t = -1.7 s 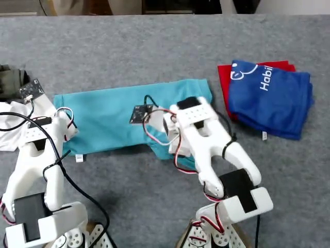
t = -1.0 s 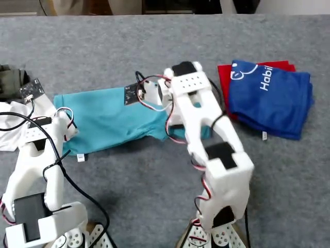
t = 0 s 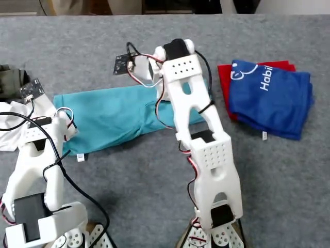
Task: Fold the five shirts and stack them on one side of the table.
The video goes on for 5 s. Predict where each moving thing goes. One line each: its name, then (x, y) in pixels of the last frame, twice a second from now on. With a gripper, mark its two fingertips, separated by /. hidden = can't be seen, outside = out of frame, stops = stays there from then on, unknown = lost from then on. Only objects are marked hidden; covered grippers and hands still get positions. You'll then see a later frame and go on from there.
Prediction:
left gripper: (75, 131)/(77, 129) (75, 131)/(77, 129) (71, 123)/(74, 121) (72, 108)/(74, 106) (71, 110)/(73, 108) (73, 127)/(75, 125) (77, 145)/(80, 143) (67, 136)/(70, 134) (69, 118)/(72, 115) (65, 112)/(72, 109) (53, 118)/(66, 115)
right gripper: (164, 96)/(167, 94) (146, 111)/(150, 108) (179, 89)/(183, 86) (193, 92)/(196, 90) (199, 92)/(202, 89) (197, 99)/(200, 96) (205, 117)/(208, 114) (209, 112)/(212, 109) (202, 98)/(205, 95) (200, 89)/(203, 87) (203, 85)/(206, 83)

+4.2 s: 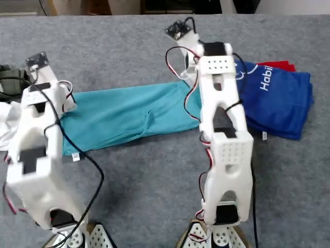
teal shirt: (126, 114) (125, 114) (125, 113) (124, 113) (129, 113) (148, 111) (161, 110) (164, 110) (167, 111) stops
left gripper: (72, 109)/(75, 106) (60, 115)/(69, 112) (48, 121)/(63, 118) (54, 125)/(64, 122) (68, 122)/(72, 121) (107, 111)/(111, 110) (147, 105)/(152, 104) (173, 105)/(182, 103) (182, 97)/(194, 94) (140, 87)/(149, 86) (113, 96)/(117, 95)
right gripper: (197, 91)/(201, 89) (201, 88)/(204, 85) (204, 84)/(207, 81) (208, 82)/(211, 79) (215, 78)/(218, 75) (248, 96)/(251, 94) (263, 122)/(268, 119) (257, 141)/(262, 138) (247, 153)/(251, 150) (214, 124)/(218, 121) (191, 95)/(194, 92)

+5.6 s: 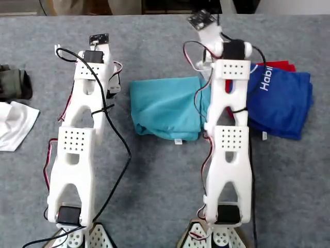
left gripper: (107, 98)/(111, 97) (106, 97)/(109, 96) (102, 96)/(106, 95) (102, 95)/(106, 94) (102, 95)/(106, 94) (103, 93)/(107, 92) (106, 92)/(109, 90) (114, 90)/(118, 89) (132, 90)/(136, 89) stops
right gripper: (211, 85)/(214, 82) (209, 103)/(212, 101) (193, 137)/(196, 134) (199, 135)/(201, 132) (204, 129)/(206, 125) (209, 120)/(211, 117) (215, 118)/(217, 115) (212, 110)/(215, 107) (195, 93)/(198, 90) (203, 90)/(206, 88) (204, 102)/(207, 100)

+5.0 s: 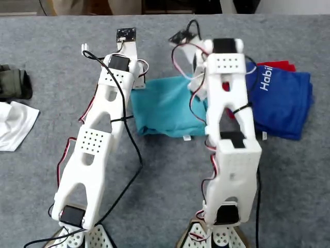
left gripper: (133, 91)/(137, 90) (133, 90)/(137, 90) (131, 90)/(135, 89) (129, 90)/(133, 89) (127, 90)/(130, 89) (126, 87)/(129, 87) (125, 84)/(128, 84) (127, 105)/(131, 104) (138, 132)/(142, 131) (136, 138)/(140, 137) (124, 123)/(127, 122)
right gripper: (204, 102)/(207, 100) (209, 118)/(212, 116) (209, 124)/(212, 122) (208, 128)/(211, 125) (206, 131)/(209, 129) (208, 115)/(211, 113) (209, 100)/(212, 97) (201, 92)/(204, 89) (202, 95)/(205, 92) (205, 94)/(208, 91) (215, 103)/(218, 100)

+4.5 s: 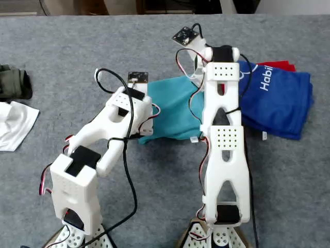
teal shirt: (171, 107) (171, 107) (171, 107) (171, 107) (171, 107) (171, 107) (177, 95) (207, 83) (250, 83) (262, 91) (261, 94)
left gripper: (136, 138)/(140, 137) (124, 123)/(127, 122) (119, 115)/(122, 113) (119, 116)/(123, 114) (120, 116)/(123, 114) (120, 116)/(123, 114) (120, 116)/(123, 114) (120, 116)/(123, 114) (120, 116)/(123, 114) (120, 116)/(123, 114) (97, 118)/(100, 116)
right gripper: (205, 94)/(208, 91) (215, 103)/(218, 100) (213, 130)/(222, 127) (189, 126)/(208, 124) (188, 121)/(209, 119) (196, 119)/(204, 118) (206, 101)/(210, 100) (235, 84)/(239, 84) (284, 87)/(288, 87) (299, 93)/(305, 94) (284, 92)/(291, 93)

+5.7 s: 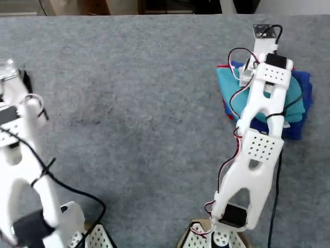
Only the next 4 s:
white shirt: (14, 125) (14, 125) (14, 125) (14, 124) (15, 123) (31, 126) (68, 134) (106, 142) (121, 146)
olive green shirt: (13, 84) (13, 84) (13, 84) (14, 84) (14, 84) (14, 86) (16, 89) (17, 92) (18, 93)
left gripper: (45, 122)/(48, 119) (20, 135)/(24, 131) (16, 137)/(20, 133) outside outside outside outside (9, 144)/(23, 142) (2, 156)/(12, 150)
right gripper: (250, 88)/(254, 88) (267, 84)/(271, 85) (289, 88)/(293, 89) (291, 79)/(295, 80) (284, 72)/(288, 73) (258, 72)/(263, 73) (206, 82)/(210, 81) (154, 91)/(157, 89) (99, 126)/(102, 124)

